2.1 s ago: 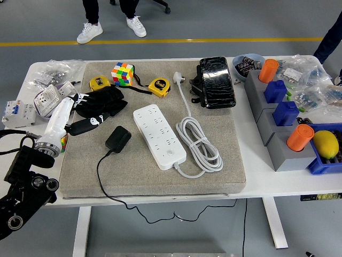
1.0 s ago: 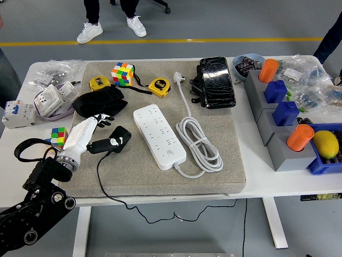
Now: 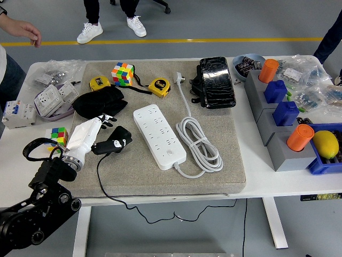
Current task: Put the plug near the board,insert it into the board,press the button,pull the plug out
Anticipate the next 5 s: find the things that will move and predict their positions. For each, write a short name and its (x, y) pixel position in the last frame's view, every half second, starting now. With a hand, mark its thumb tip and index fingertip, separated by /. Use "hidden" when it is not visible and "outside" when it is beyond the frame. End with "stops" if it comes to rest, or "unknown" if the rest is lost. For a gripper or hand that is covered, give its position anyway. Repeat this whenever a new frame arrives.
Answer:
black power adapter plug: (118, 139) (118, 139) (118, 139) (119, 140) (122, 139) (130, 137) (136, 135) (143, 137) stops
left robot hand: (131, 140)/(116, 120) (134, 143)/(120, 123) (133, 145)/(121, 127) (131, 146)/(121, 128) (132, 145)/(124, 126) (139, 143)/(132, 124) (145, 142)/(139, 123) (151, 145)/(146, 124) stops
human hand: (37, 39)/(38, 47) (41, 48)/(46, 54) (79, 73)/(96, 74) (111, 110)/(140, 95) (120, 118)/(152, 101) (126, 119)/(155, 103) (130, 120)/(158, 103) (131, 120)/(158, 102) (133, 122)/(159, 105) stops

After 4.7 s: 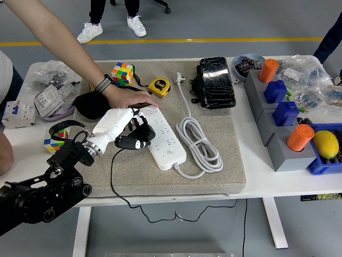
left robot hand: (150, 143)/(146, 124) (149, 143)/(146, 124) (148, 144)/(145, 125) (148, 144)/(145, 122) (150, 141)/(147, 116) (147, 136)/(141, 109) (145, 140)/(140, 115) (148, 149)/(144, 127) (153, 148)/(146, 124) (151, 143)/(144, 119) (148, 146)/(143, 124)

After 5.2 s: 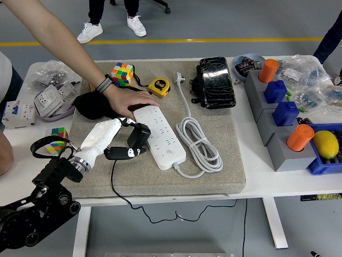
left robot hand: (146, 150)/(142, 128) (150, 149)/(144, 126) (156, 148)/(148, 124) (158, 146)/(151, 122) (157, 140)/(150, 117) (163, 133)/(155, 112) (165, 152)/(162, 132) (163, 168)/(169, 143) (165, 176)/(172, 152) (164, 176)/(172, 153) (164, 172)/(172, 149)

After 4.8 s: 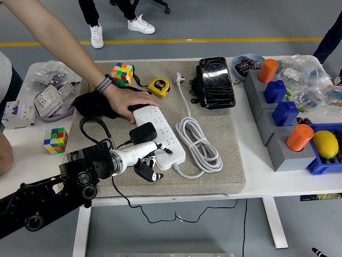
left robot hand: (163, 176)/(172, 153) (166, 167)/(173, 144) (164, 131)/(163, 117) (159, 106)/(154, 94) (154, 101)/(147, 85) (155, 101)/(148, 85) (161, 103)/(155, 86) (172, 126)/(168, 102) (169, 154)/(172, 128) (163, 170)/(170, 146) (163, 176)/(170, 152)

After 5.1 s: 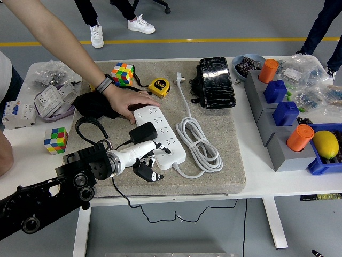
black power adapter plug: (143, 134) (143, 134) (143, 134) (143, 134) (143, 134) (143, 134) (143, 134) (143, 134) (143, 133) (141, 129) (131, 126)
left robot hand: (163, 177)/(170, 153) (162, 177)/(170, 154) (169, 159)/(175, 138) (172, 137)/(171, 120) (170, 129)/(162, 105) (166, 133)/(155, 101) (160, 140)/(151, 111) (153, 144)/(147, 121) (150, 143)/(147, 122) (149, 140)/(145, 119) (139, 135)/(134, 115)
human hand: (133, 123)/(160, 105) (133, 123)/(160, 105) (133, 123)/(160, 105) (133, 123)/(160, 105) (133, 123)/(160, 105) (133, 123)/(160, 105) (133, 123)/(160, 105) (133, 123)/(160, 105) (133, 123)/(160, 105) (133, 123)/(161, 105) (124, 112)/(151, 97)

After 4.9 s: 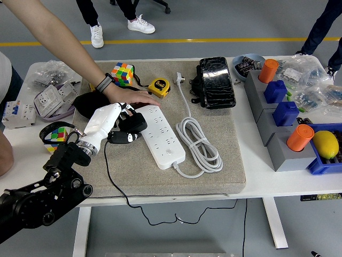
black power adapter plug: (133, 125) (122, 131) (114, 136) stops
left robot hand: (141, 134)/(136, 114) (131, 139)/(125, 119) (124, 143)/(115, 122) (126, 137)/(110, 110) (111, 113)/(95, 93) (79, 90)/(70, 83) (68, 86)/(62, 83) (67, 89)/(61, 86) (68, 93)/(63, 91) (71, 95)/(65, 92) (72, 96)/(67, 94)
human hand: (133, 122)/(161, 104) (91, 73)/(111, 65) (58, 34)/(71, 34) outside (47, 33)/(52, 37) (9, 48)/(14, 51) outside outside outside outside outside

